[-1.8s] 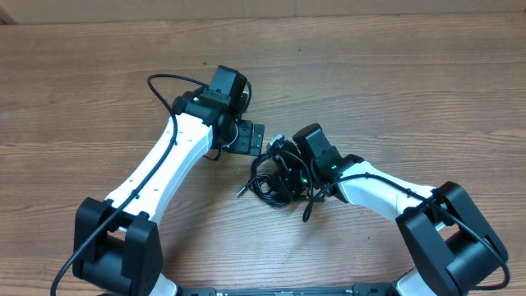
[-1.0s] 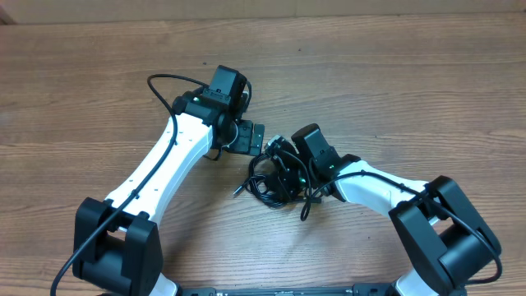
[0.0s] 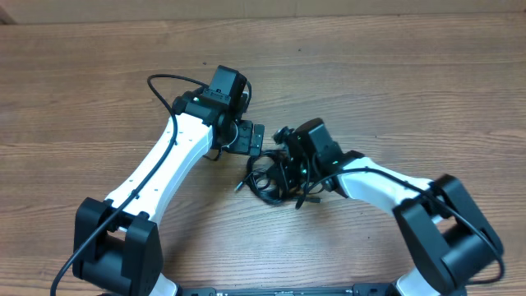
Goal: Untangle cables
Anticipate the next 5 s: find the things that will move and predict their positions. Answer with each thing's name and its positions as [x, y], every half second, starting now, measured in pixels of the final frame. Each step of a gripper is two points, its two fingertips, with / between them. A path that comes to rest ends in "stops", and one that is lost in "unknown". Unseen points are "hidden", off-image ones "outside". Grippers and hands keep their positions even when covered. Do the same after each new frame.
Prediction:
tangled black cables: [272, 179] [272, 179] [272, 179] [271, 179] [269, 179] [268, 178] [270, 174] [261, 166] [256, 174] [256, 182] [256, 181]
robot's left gripper: [219, 142]/[258, 146] [219, 142]/[258, 146] [218, 142]/[257, 146] [216, 142]/[255, 146] [216, 142]/[255, 146] [216, 142]/[255, 146] [215, 143]/[254, 147] [215, 143]/[254, 147] [214, 145]/[254, 149] [212, 146]/[252, 150] [200, 143]/[240, 144]
robot's right gripper: [269, 173]/[269, 173] [271, 163]/[276, 161] [263, 176]/[270, 172] [261, 178]/[268, 174] [260, 177]/[266, 174] [258, 177]/[259, 176] [261, 176]/[261, 176] [259, 158]/[259, 158] [262, 151]/[262, 151] [270, 163]/[271, 162] [251, 189]/[265, 178]

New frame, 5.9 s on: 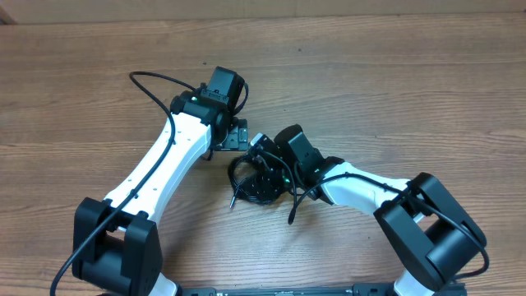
tangled black cables: [256, 181] [254, 186] [253, 191] [252, 196] [252, 197] [252, 198] [254, 201] [258, 194] [266, 172] [274, 150] [278, 138]
robot's left gripper: [195, 142]/[236, 140] [195, 142]/[236, 140] [195, 141]/[236, 140] [195, 142]/[236, 141] [195, 142]/[235, 141] [195, 143]/[235, 142] [198, 142]/[238, 141] [198, 141]/[238, 139] [199, 141]/[239, 139] [216, 147]/[253, 143] [231, 153]/[266, 145]
robot's right gripper: [245, 187]/[258, 171] [245, 197]/[254, 180] [246, 198]/[249, 191] [245, 205]/[249, 188] [249, 198]/[249, 198] [247, 211]/[248, 193] [246, 202]/[246, 199] [253, 186]/[253, 186] [275, 146]/[275, 146] [277, 140]/[278, 140] [276, 124]/[276, 124]

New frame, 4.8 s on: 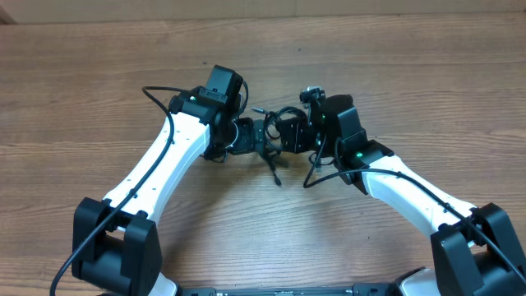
tangled black cables: [279, 137] [276, 138] [272, 139] [268, 140] [268, 139] [270, 140] [256, 138] [256, 138] [269, 141] [269, 141] [264, 138]
robot's left gripper: [229, 152]/[265, 145] [246, 150]/[278, 143] [234, 143]/[266, 132] [243, 136]/[259, 130] [250, 136]/[259, 133] [253, 136]/[254, 136] [229, 133]/[229, 133] [242, 133]/[242, 133] [258, 138]/[258, 138] [254, 139]/[255, 139] [248, 137]/[248, 137]
robot's right gripper: [278, 126]/[278, 126] [278, 126]/[278, 126] [271, 124]/[271, 124] [267, 127]/[267, 127] [264, 128]/[264, 128] [266, 131]/[266, 131] [268, 132]/[268, 132] [261, 134]/[274, 131] [267, 133]/[267, 133] stops

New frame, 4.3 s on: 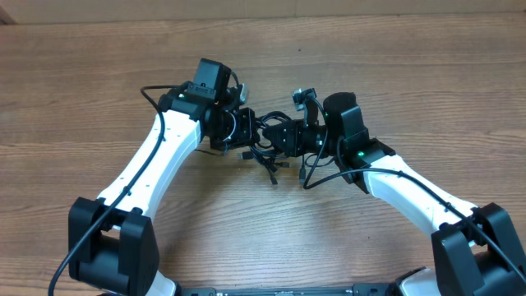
tangled black cables: [270, 142] [267, 139] [257, 136] [260, 138] [266, 140] [271, 146] [267, 151] [260, 151] [261, 155] [268, 156] [275, 153]
robot's left gripper: [256, 138]/[256, 138] [250, 138]/[250, 138] [239, 136]/[239, 136] [246, 139]/[247, 139] [255, 140]/[255, 140] [258, 141]/[258, 141] [255, 151]/[256, 151] [240, 150]/[240, 149] [250, 146]/[250, 146] [258, 143]/[258, 143] [266, 146]/[266, 146]
robot's right gripper: [267, 133]/[267, 133] [267, 133]/[267, 133] [269, 139]/[269, 139] [265, 139]/[274, 136] [269, 137]/[269, 137] [277, 139]/[277, 139] [294, 145]/[294, 145] [302, 144]/[303, 144] [280, 137]/[287, 137] [268, 145]/[274, 142] [270, 145]/[276, 142]

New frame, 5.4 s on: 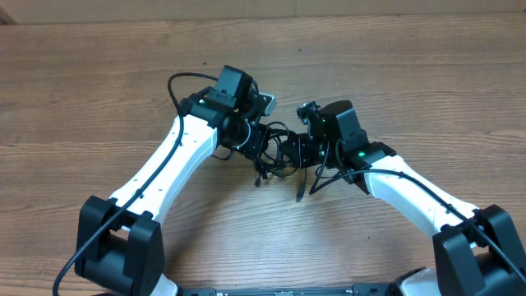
tangled black cables: [276, 154] [264, 155] [252, 156] [247, 159] [252, 166] [257, 173] [259, 176] [260, 180] [261, 182] [261, 180] [262, 175]
robot's left gripper: [265, 146]/[265, 146] [223, 149]/[224, 149] [207, 145]/[208, 145] [251, 156]/[251, 156] [255, 158]/[255, 158] [245, 161]/[245, 161] [247, 170]/[247, 170] [252, 168]/[252, 168] [252, 171]/[252, 171] [251, 170]/[252, 170] [245, 162]/[262, 173]
robot's right gripper: [283, 148]/[283, 148] [295, 148]/[295, 148] [304, 147]/[304, 147] [288, 145]/[290, 145] [276, 148]/[279, 147] [266, 157]/[277, 149] [266, 170]/[273, 157] [272, 171]/[274, 166] [271, 166]/[274, 160] [272, 162]/[273, 161] [275, 159]/[275, 159]

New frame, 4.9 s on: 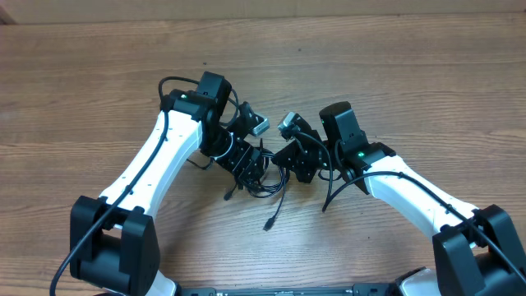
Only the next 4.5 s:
tangled black cables: [262, 175] [262, 176] [262, 173] [261, 171] [262, 167] [238, 163] [228, 161] [236, 155] [233, 150] [233, 162]
robot's left gripper: [245, 162]/[262, 174] [250, 164]/[252, 165] [248, 157]/[248, 157] [241, 154]/[241, 154] [228, 153]/[229, 153] [221, 157]/[221, 157] [178, 158]/[178, 158] [226, 140]/[226, 140] [221, 128]/[222, 128] [224, 142]/[224, 142]
robot's right gripper: [275, 159]/[275, 159] [276, 160]/[276, 160] [281, 162]/[281, 162] [284, 162]/[284, 162] [294, 166]/[294, 166] [300, 170]/[300, 170] [316, 168]/[319, 169] [286, 157]/[303, 156] [268, 149]/[281, 143] [261, 153]/[271, 141]

